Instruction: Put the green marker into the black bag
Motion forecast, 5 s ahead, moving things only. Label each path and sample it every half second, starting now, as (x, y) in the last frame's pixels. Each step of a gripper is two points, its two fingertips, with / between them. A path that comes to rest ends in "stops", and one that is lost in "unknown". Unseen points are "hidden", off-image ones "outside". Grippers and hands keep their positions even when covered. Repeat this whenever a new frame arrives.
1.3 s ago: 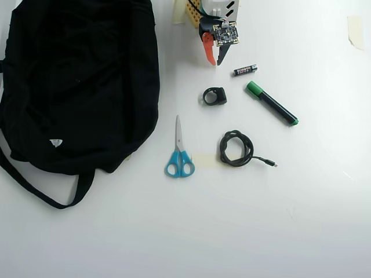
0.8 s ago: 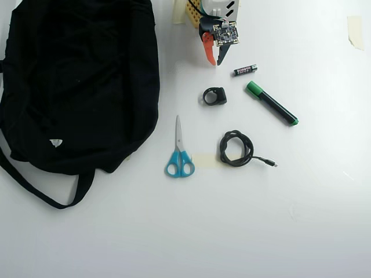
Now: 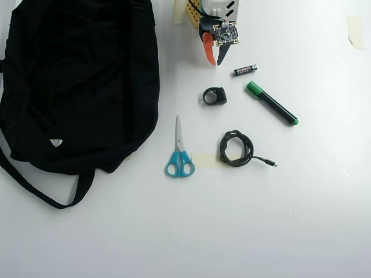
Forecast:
gripper: (219, 67)/(219, 67) (219, 67)/(219, 67) (219, 67)/(219, 67) (219, 67)/(219, 67) (219, 67)/(219, 67) (219, 67)/(219, 67) (219, 67)/(219, 67) (219, 67)/(219, 67) (219, 68)/(219, 68) (235, 68)/(235, 68) (280, 69)/(280, 70)

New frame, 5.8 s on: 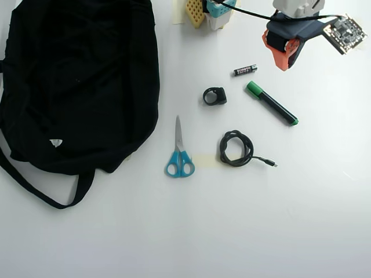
gripper: (296, 77)/(296, 78) (296, 87)/(296, 87) (289, 81)/(289, 81) (288, 82)/(288, 82) (288, 82)/(288, 82) (283, 94)/(283, 94) (280, 103)/(280, 103) (284, 108)/(284, 123) (295, 99)/(295, 118) (288, 97)/(287, 117) (286, 102)/(286, 121)

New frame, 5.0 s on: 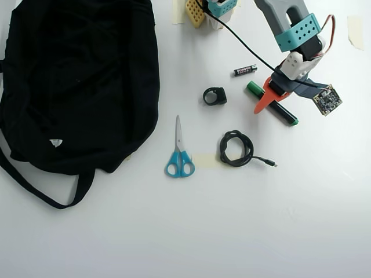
green marker: (272, 103) (272, 103) (272, 103) (277, 100) (280, 98) (289, 96) (297, 91) (285, 87) (243, 87) (190, 76) (96, 20)
gripper: (286, 102)/(286, 121) (285, 102)/(284, 121) (285, 101)/(285, 112) (285, 101)/(285, 104) (285, 101)/(285, 104) (297, 102)/(297, 105) (311, 99)/(311, 103) (296, 93)/(296, 96) (277, 86)/(276, 88) (193, 95)/(190, 95) (93, 30)/(89, 26)

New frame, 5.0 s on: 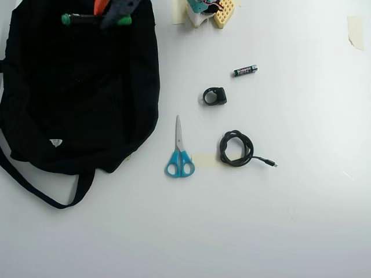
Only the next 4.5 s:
green marker: (96, 20) (83, 30) (86, 48) (89, 62) stops
gripper: (93, 30)/(89, 26) (75, 35)/(71, 32) (97, 53)/(97, 53) (209, 68)/(209, 68) (218, 64)/(218, 64) (220, 63)/(220, 63) (218, 66)/(218, 66) stops

